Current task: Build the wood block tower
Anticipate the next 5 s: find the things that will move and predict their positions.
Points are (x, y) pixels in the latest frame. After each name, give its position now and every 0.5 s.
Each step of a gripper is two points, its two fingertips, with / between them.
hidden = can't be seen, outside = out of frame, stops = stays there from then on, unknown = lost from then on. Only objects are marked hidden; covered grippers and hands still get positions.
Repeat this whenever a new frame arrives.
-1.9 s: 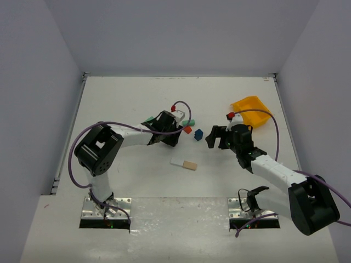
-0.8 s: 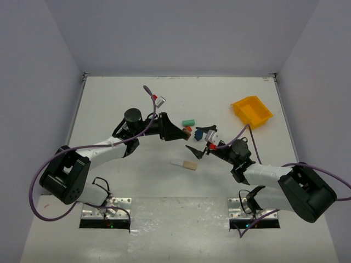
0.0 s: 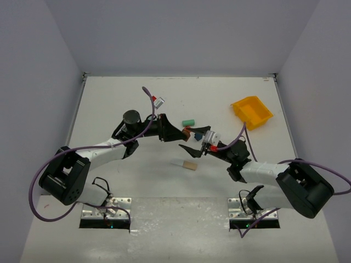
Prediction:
brown wooden block: (185, 135) (186, 135) (186, 135) (185, 135) (184, 126) (191, 124) hidden (209, 153) hidden hidden hidden
robot's left gripper: (185, 135)/(186, 137) (185, 134)/(186, 136) (186, 134)/(186, 136) (185, 135)/(186, 136) (184, 134)/(185, 135) (171, 123)/(178, 125) (154, 116)/(165, 117) (149, 116)/(161, 117) stops
robot's right gripper: (179, 144)/(186, 131) (181, 139)/(185, 133) (181, 140)/(185, 130) (179, 142)/(186, 128) (180, 137)/(184, 130) (191, 129)/(195, 126) (209, 153)/(213, 151) (205, 152)/(209, 150) (203, 153)/(207, 150) (189, 163)/(191, 159) (188, 164)/(189, 160)

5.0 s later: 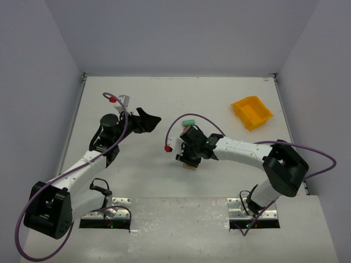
robot's right gripper: (188, 164)/(189, 160) (188, 165)/(190, 160) (188, 165)/(190, 161) (188, 166)/(190, 162) (188, 167)/(190, 162) (188, 168)/(191, 162) (185, 171)/(192, 154) (191, 141)/(207, 131) (195, 147)/(210, 141) (192, 136)/(201, 132) (198, 133)/(202, 132)

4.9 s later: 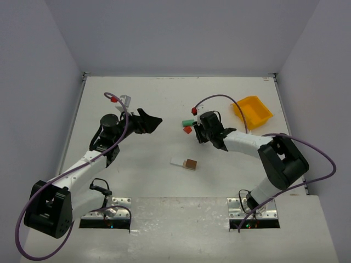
blue wooden block: hidden (212, 148) (209, 148) (206, 147) (202, 147) (192, 151) (183, 155) (177, 157) stops
robot's left gripper: (148, 117)/(161, 119) (149, 117)/(161, 120) (149, 118)/(162, 120) (149, 118)/(162, 120) (149, 118)/(161, 120) (148, 117)/(161, 119) (136, 114)/(151, 114) (137, 116)/(151, 115) stops
robot's right gripper: (198, 135)/(202, 133) (208, 147)/(212, 145) (200, 146)/(207, 142) (200, 147)/(209, 142) (201, 144)/(204, 142) (179, 148)/(181, 145) (176, 158)/(177, 154) (178, 159)/(180, 155) stops

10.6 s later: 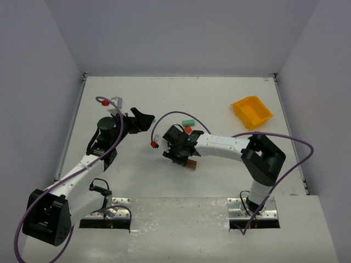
robot's left gripper: (139, 117)/(153, 116) (139, 117)/(153, 116) (139, 117)/(154, 117) (139, 117)/(154, 117) (139, 117)/(154, 116) (138, 117)/(152, 116) (132, 118)/(147, 115) (132, 119)/(147, 115) (133, 119)/(148, 116) (133, 120)/(148, 116) (136, 124)/(150, 119)
robot's right gripper: (178, 162)/(180, 158) (178, 162)/(180, 157) (179, 163)/(182, 157) (178, 166)/(182, 155) (176, 170)/(183, 154) (174, 172)/(181, 155) (174, 172)/(181, 156) (173, 173)/(180, 157) (173, 174)/(179, 158) (173, 171)/(180, 155) (186, 148)/(200, 137)

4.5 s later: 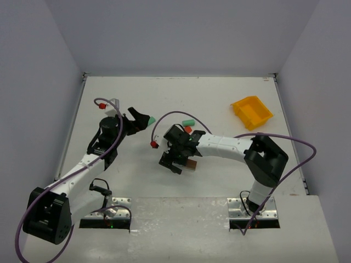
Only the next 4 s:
robot's left gripper: (133, 120)/(148, 116) (136, 124)/(150, 119) (142, 155)/(157, 152) (156, 155)/(156, 155) (167, 157)/(167, 157) (172, 159)/(172, 159) (171, 159)/(171, 159) (164, 149)/(164, 149) (132, 127)/(150, 121)
robot's right gripper: (173, 171)/(180, 155) (186, 148)/(201, 137) (209, 137)/(227, 137) (205, 136)/(221, 135) (203, 137)/(220, 136) (203, 137)/(219, 136) (202, 138)/(219, 137) (200, 141)/(216, 138) (199, 140)/(215, 136)

